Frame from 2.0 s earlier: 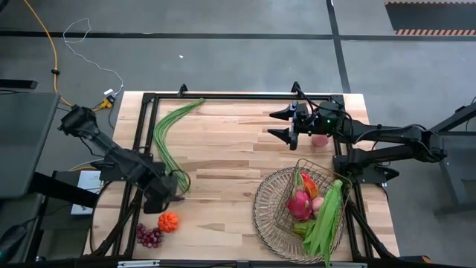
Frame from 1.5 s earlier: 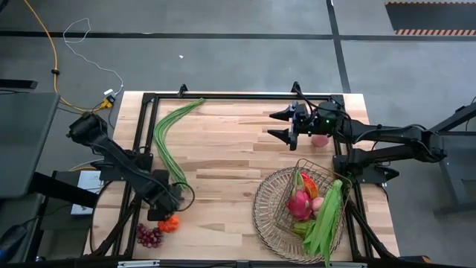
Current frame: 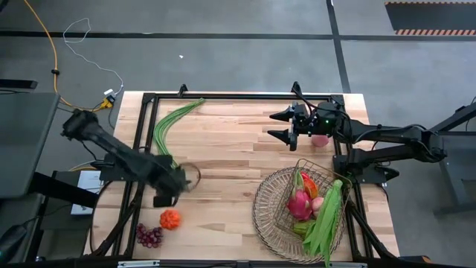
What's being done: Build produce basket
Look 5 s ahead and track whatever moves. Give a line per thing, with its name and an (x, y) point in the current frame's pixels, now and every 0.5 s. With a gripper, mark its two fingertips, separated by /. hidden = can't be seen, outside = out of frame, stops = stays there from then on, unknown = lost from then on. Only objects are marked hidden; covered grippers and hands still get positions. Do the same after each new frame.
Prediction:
purple eggplant: hidden hidden (224, 131) (231, 133) (247, 133) (247, 133) (247, 133) (254, 132) (278, 126) (294, 145) (296, 175)
robot's left gripper: (168, 181)/(168, 187) (213, 132)/(214, 138) (229, 132)/(229, 137) (232, 134)/(233, 139) (250, 133)/(251, 139) (250, 133)/(251, 138) (250, 132)/(251, 138) (233, 127)/(235, 139) (203, 111)/(204, 124) stops
robot's right gripper: (267, 131)/(269, 117) (267, 131)/(269, 117) (268, 132)/(268, 119) (264, 134)/(264, 121) (241, 135)/(242, 121) (241, 132)/(241, 125) (241, 130)/(241, 128) (245, 130)/(245, 128) (274, 124)/(275, 121) (280, 130)/(280, 128) (294, 178)/(294, 176)

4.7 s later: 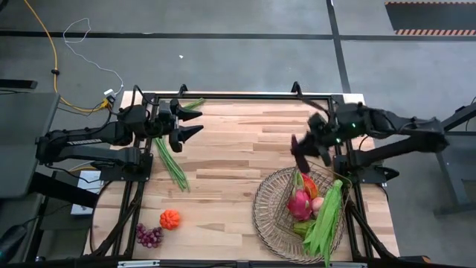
purple eggplant: (299, 155) (295, 188) (292, 208) (290, 213) (289, 213) stops
robot's right gripper: (291, 153)/(290, 150) (290, 189)/(290, 187) (284, 206)/(284, 204) (284, 212)/(284, 209) (284, 212)/(284, 210) (285, 215)/(287, 208) (293, 166)/(292, 160) (277, 129)/(280, 119) (275, 130)/(275, 118) (275, 131)/(275, 121) (275, 128)/(275, 128)

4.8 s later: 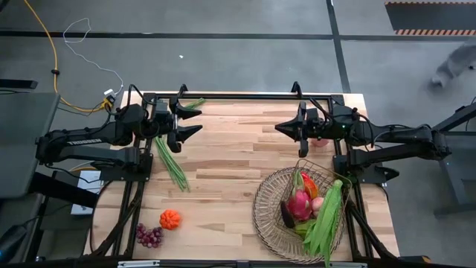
small orange pumpkin: (170, 219) (170, 219) (170, 219) (170, 219) (171, 220) (172, 222) (174, 217) (179, 208) (186, 193) (203, 159) (220, 124)
robot's left gripper: (202, 113)/(203, 126) (201, 113)/(203, 126) (194, 133)/(195, 148) (170, 191)/(172, 209) (171, 204)/(171, 223) (169, 208)/(170, 227) (172, 211)/(171, 230) (172, 211)/(171, 229) (190, 178)/(191, 193) (213, 100)/(216, 115) (219, 117)/(221, 128)
robot's right gripper: (275, 127)/(275, 126) (275, 128)/(275, 128) (275, 130)/(275, 130) (275, 133)/(275, 133) stops

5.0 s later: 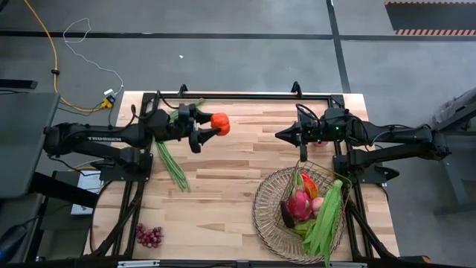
small orange pumpkin: (220, 124) (223, 124) (225, 124) (232, 124) (235, 118) (230, 106) (229, 109) (233, 116) (237, 121) (239, 125) (239, 125)
robot's left gripper: (219, 117)/(221, 128) (220, 118)/(221, 129) (221, 120)/(221, 128) (238, 118)/(237, 123) (239, 116)/(238, 121) (229, 101)/(227, 105) (229, 104)/(227, 107) (233, 112)/(231, 113) (237, 119)/(235, 117) (240, 122)/(238, 121) (240, 121)/(238, 119)
robot's right gripper: (275, 135)/(275, 135) (271, 137)/(271, 130) (261, 137)/(262, 116) (242, 129)/(243, 107) (239, 129)/(241, 106) (239, 123)/(244, 100) (239, 126)/(244, 101) (239, 130)/(245, 106) (238, 135)/(240, 108) (235, 139)/(235, 113) (235, 137)/(235, 115)

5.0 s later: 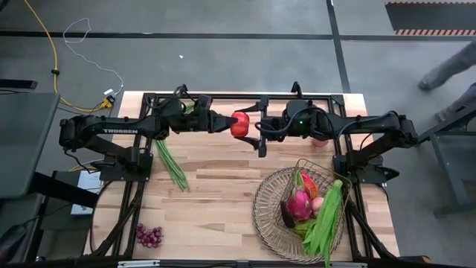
small orange pumpkin: (239, 125) (239, 125) (264, 115) (298, 142) (322, 183) (324, 191) (322, 190) stops
robot's left gripper: (240, 121)/(238, 119) (240, 118)/(237, 119) (214, 95)/(216, 102) (197, 101)/(201, 119) stops
robot's right gripper: (235, 137)/(235, 115) (235, 137)/(235, 115) (251, 124)/(255, 102) (290, 146)/(292, 131) (316, 191)/(324, 182) (310, 197)/(320, 189) (310, 194)/(321, 184) stops

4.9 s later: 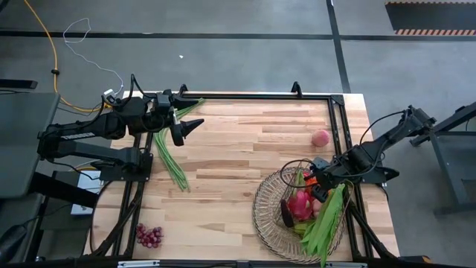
robot's left gripper: (199, 102)/(204, 119) (198, 101)/(204, 119) (198, 99)/(204, 116) (199, 101)/(203, 117) (200, 104)/(203, 120) (200, 104)/(203, 121) (204, 112)/(205, 127) (189, 182)/(187, 201) (167, 219)/(164, 240) (162, 230)/(162, 243) (165, 232)/(165, 239)
robot's right gripper: (312, 195)/(320, 182) (315, 199)/(325, 184) (307, 166)/(317, 151) (303, 122)/(314, 100) (297, 138)/(304, 121) (284, 130)/(292, 112) stops

